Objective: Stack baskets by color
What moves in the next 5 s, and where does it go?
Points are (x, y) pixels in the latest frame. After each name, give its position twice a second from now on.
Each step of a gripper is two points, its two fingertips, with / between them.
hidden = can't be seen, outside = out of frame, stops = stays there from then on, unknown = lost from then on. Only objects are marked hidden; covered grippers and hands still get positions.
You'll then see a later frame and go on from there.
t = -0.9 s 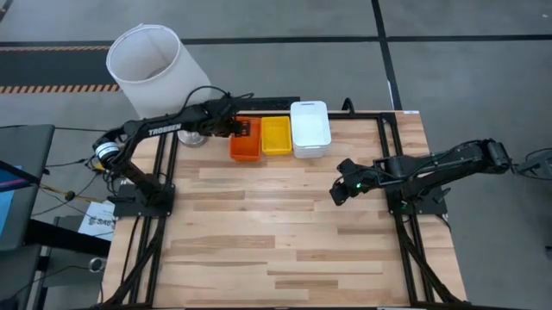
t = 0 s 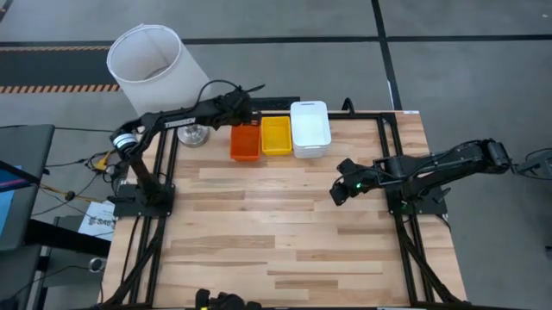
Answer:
robot's left gripper: (243, 116)/(247, 116) (250, 114)/(251, 114) (249, 118)/(251, 119) (242, 149)/(243, 150) (227, 163)/(227, 165) (224, 173)/(224, 174) (218, 173)/(218, 174) (214, 172)/(214, 173) (214, 173)/(214, 175) (214, 173)/(214, 175) (214, 178)/(215, 180)
robot's right gripper: (328, 193)/(332, 190) (328, 192)/(332, 190) (319, 176)/(321, 170) (346, 145)/(347, 139) (372, 150)/(372, 145) (358, 160)/(359, 155) (357, 160)/(358, 155) (348, 167)/(348, 162) (346, 181)/(346, 176) stops

